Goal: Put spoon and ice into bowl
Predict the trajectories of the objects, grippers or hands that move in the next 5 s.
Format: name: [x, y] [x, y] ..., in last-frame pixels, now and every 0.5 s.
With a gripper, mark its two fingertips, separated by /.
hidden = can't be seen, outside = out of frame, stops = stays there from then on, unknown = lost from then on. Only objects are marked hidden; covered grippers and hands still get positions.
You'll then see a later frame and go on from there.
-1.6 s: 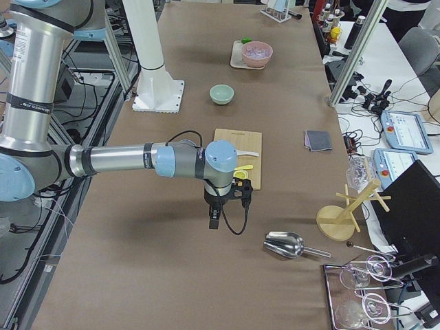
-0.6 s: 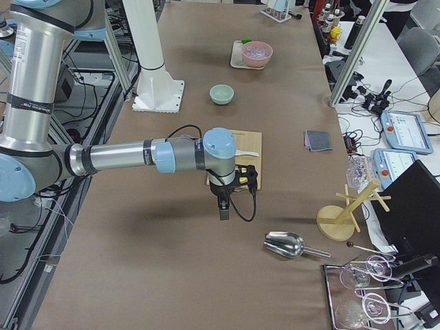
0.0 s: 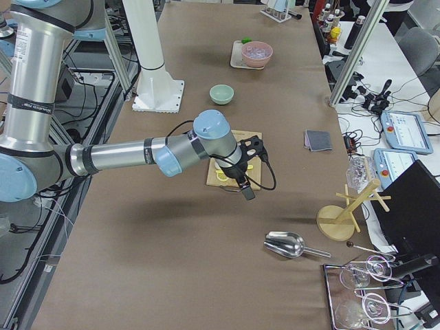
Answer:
robot's left gripper: outside outside outside/[255, 1] [260, 11]/[253, 16] [259, 24]/[252, 30] [258, 36]/[251, 41] [255, 41]/[248, 46] [253, 43]/[247, 47] stops
robot's right gripper: [242, 177]/[251, 197] [246, 154]/[260, 170] [251, 132]/[262, 147] [248, 120]/[254, 135] [245, 116]/[250, 130] stops

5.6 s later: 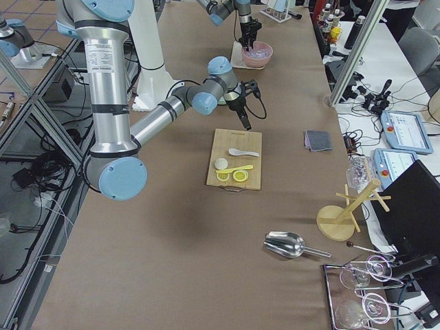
robot's left gripper: [251, 48]/[247, 50] [249, 47]/[247, 49] [254, 46]/[252, 47] [241, 68]/[239, 69] [227, 87]/[225, 88] [222, 92]/[220, 93] [224, 88]/[219, 91] [235, 65]/[229, 69] [259, 32]/[252, 39] outside outside

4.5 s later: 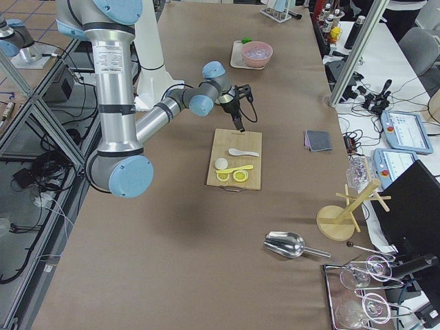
white spoon: [243, 153] [243, 153] [243, 153] [243, 153] [243, 153] [243, 153] [243, 151] [244, 146] [242, 135] [237, 118] [231, 102]
robot's right gripper: [240, 118]/[243, 131] [240, 119]/[244, 132] [244, 129]/[246, 141] [247, 138]/[249, 151] [247, 145]/[248, 157] [248, 149]/[248, 158] [248, 150]/[248, 157] [248, 150]/[248, 152] [251, 133]/[251, 135] [247, 107]/[246, 109] [235, 96]/[234, 97]

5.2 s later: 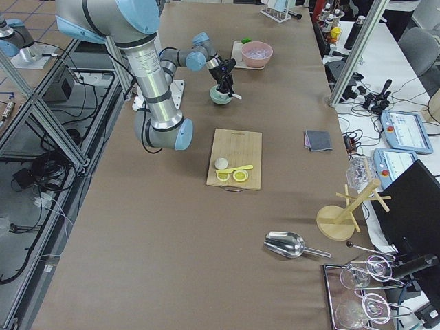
robot's right gripper: [232, 95]/[231, 97] [230, 94]/[229, 96] [229, 93]/[227, 95] [232, 84]/[226, 93] [240, 80]/[235, 89] [250, 88]/[250, 98] [256, 111]/[261, 124] [249, 148]/[255, 164] [231, 181]/[236, 201] [220, 199]/[220, 221] [221, 202]/[221, 226]

